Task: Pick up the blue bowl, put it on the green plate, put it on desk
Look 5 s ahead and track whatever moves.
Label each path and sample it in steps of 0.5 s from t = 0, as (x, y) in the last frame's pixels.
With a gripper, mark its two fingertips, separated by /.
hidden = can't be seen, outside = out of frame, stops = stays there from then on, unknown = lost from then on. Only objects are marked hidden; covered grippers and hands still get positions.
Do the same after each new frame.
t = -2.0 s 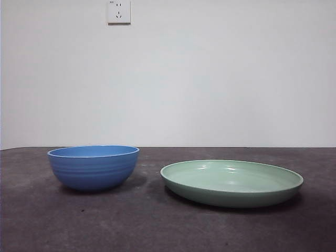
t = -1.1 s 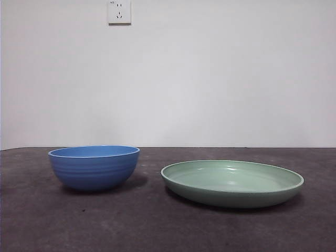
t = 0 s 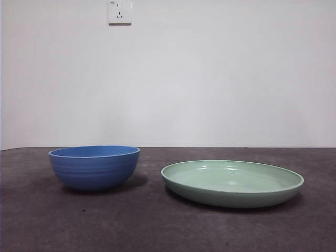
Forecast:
blue bowl: (94, 168) (94, 168) (94, 168) (94, 168) (94, 168) (94, 168) (94, 168) (94, 166) (103, 146) (145, 105) (220, 93)
left gripper: outside outside outside (10, 43)/(60, 6) (20, 107)/(71, 76) (32, 164)/(84, 137) (40, 185)/(88, 161) (57, 173)/(65, 166) (66, 153)/(72, 149) (111, 114)/(116, 109) (181, 111)/(185, 106)

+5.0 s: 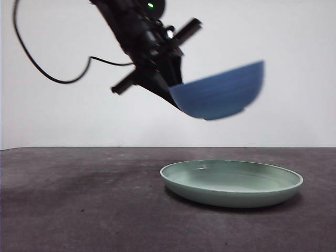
blue bowl: (218, 91) (245, 146) (235, 165) stops
left gripper: (180, 109)/(184, 104) (202, 150)/(207, 146) (193, 165)/(198, 164) (188, 157)/(206, 150) (172, 121)/(221, 104) (172, 23)/(220, 0) outside outside outside outside outside
right gripper: outside outside outside outside outside outside outside outside outside (309, 91)/(335, 107) (295, 146)/(335, 160)

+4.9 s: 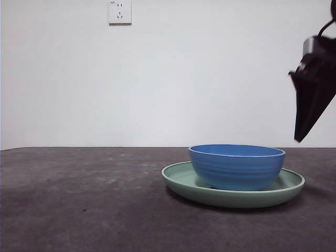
blue bowl: (237, 167) (233, 167) (232, 167) (232, 167) (228, 166) (217, 155) (161, 147) (147, 161) (147, 169) (157, 170) (158, 170)
green plate: (232, 184) (232, 184) (232, 184) (233, 184) (230, 184) (218, 174) (158, 166) (142, 180) (153, 188) (163, 188) (164, 188)
right gripper: (297, 141)/(335, 155) (285, 165)/(335, 178) (280, 174)/(318, 186) (285, 185)/(300, 190) (282, 182)/(292, 183) (269, 168)/(279, 168) (216, 162)/(224, 162) (198, 173)/(212, 178) (216, 176)/(249, 185) (279, 56)/(331, 63) outside

